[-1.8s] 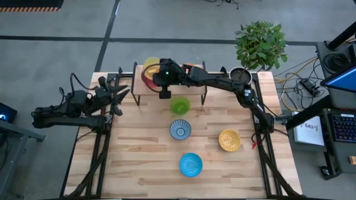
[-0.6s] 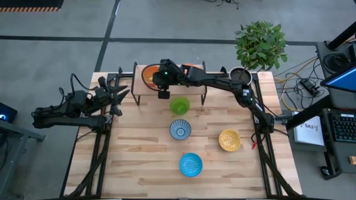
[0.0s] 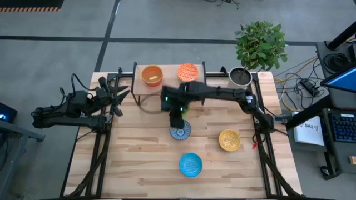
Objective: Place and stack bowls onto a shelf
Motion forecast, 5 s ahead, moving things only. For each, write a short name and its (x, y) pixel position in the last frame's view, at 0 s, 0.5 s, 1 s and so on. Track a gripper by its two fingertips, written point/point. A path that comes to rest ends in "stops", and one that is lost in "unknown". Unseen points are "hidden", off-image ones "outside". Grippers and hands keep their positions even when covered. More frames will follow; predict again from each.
blue and white striped bowl: (180, 129) (180, 129) (180, 129) (180, 129) (178, 130) (180, 97) (186, 71) stops
robot's right gripper: (170, 120)/(170, 116) (176, 137)/(176, 131) (181, 141)/(182, 135) (180, 141)/(180, 138) (178, 140)/(178, 140) (173, 116)/(173, 116) (185, 79)/(185, 79) (185, 77)/(185, 77) (184, 77)/(185, 75) (177, 74)/(178, 72) (172, 72)/(172, 72)

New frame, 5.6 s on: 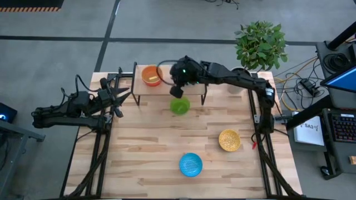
robot's left gripper: (130, 89)/(131, 92) (136, 93)/(136, 96) (157, 85)/(157, 86) (171, 64)/(172, 65) (179, 62)/(180, 63) (179, 64)/(180, 65) (182, 70)/(183, 71) (173, 101)/(173, 102) (175, 115)/(175, 116) (179, 112)/(180, 116) (178, 113)/(179, 117)
robot's right gripper: (172, 78)/(172, 78) (183, 110)/(183, 110) (195, 124)/(195, 124) (199, 124)/(199, 124) stops

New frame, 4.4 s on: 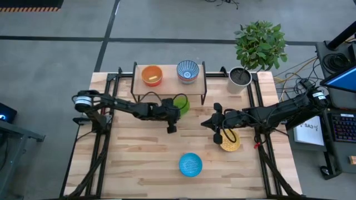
translucent green bowl: (180, 106) (180, 106) (177, 111) (170, 117) (155, 85) (147, 69) (150, 71) stops
robot's left gripper: (180, 115)/(181, 118) (178, 112)/(179, 117) (179, 119)/(179, 120) (172, 128)/(172, 128) (156, 95)/(156, 95) (150, 77)/(150, 77) (154, 78)/(154, 78) (155, 76)/(155, 79) (159, 76)/(160, 79) (158, 80)/(159, 82) (159, 98)/(159, 100)

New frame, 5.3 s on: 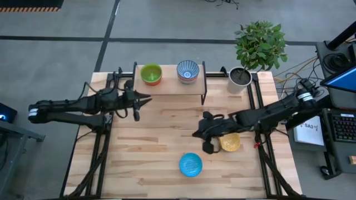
bright blue bowl: (191, 165) (191, 165) (191, 165) (189, 166) (186, 159) (181, 120) (181, 81) (184, 68) (186, 66) stops
robot's right gripper: (192, 136)/(192, 136) (184, 144)/(184, 144) (185, 156)/(185, 152) (187, 161)/(187, 157) (186, 156)/(186, 155) (180, 109)/(180, 109) (185, 71)/(185, 71) (190, 61)/(190, 61) (194, 59)/(194, 59) (193, 58)/(196, 57) (187, 57)/(189, 56)

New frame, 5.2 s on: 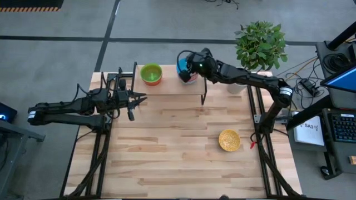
yellow patterned bowl: (229, 141) (229, 141) (229, 141) (229, 141) (229, 141) (228, 141) (220, 140) (199, 117) (194, 112) (190, 111) (185, 116)
robot's left gripper: (146, 94)/(147, 97) (154, 111)/(154, 112) (162, 111)/(162, 113) (167, 112)/(167, 114) (168, 112)/(168, 114) (168, 112)/(168, 114) (168, 112)/(168, 114) (173, 109)/(175, 115) (183, 102)/(187, 110) (183, 103)/(186, 109) (182, 107)/(182, 107)
robot's right gripper: (186, 59)/(186, 58) (180, 94)/(180, 94) (197, 129)/(197, 129) (211, 140)/(211, 139) (224, 135)/(224, 129) (227, 134)/(228, 128) (220, 128)/(220, 128) (204, 107)/(204, 107) (201, 101)/(201, 101) (196, 102)/(197, 102) (191, 106)/(192, 105)

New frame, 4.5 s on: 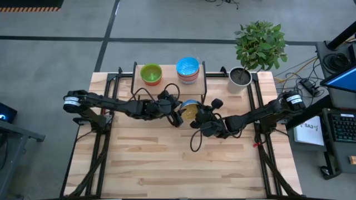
yellow patterned bowl: (190, 111) (185, 116) (179, 125) (165, 113) (147, 69) (166, 59) (178, 58) (182, 63) (184, 64) (186, 65) (188, 67)
robot's left gripper: (183, 103)/(186, 109) (182, 107)/(182, 107) (177, 114)/(177, 114) (162, 103)/(162, 103) (140, 62)/(140, 62) (161, 51)/(161, 51) (174, 50)/(174, 51) (176, 53)/(177, 54) (177, 51)/(179, 53) (174, 57)/(176, 58) (175, 60)/(176, 61)
robot's right gripper: (196, 102)/(197, 102) (191, 106)/(192, 105) (188, 111)/(191, 106) (197, 112)/(200, 107) (199, 111)/(202, 107) stops

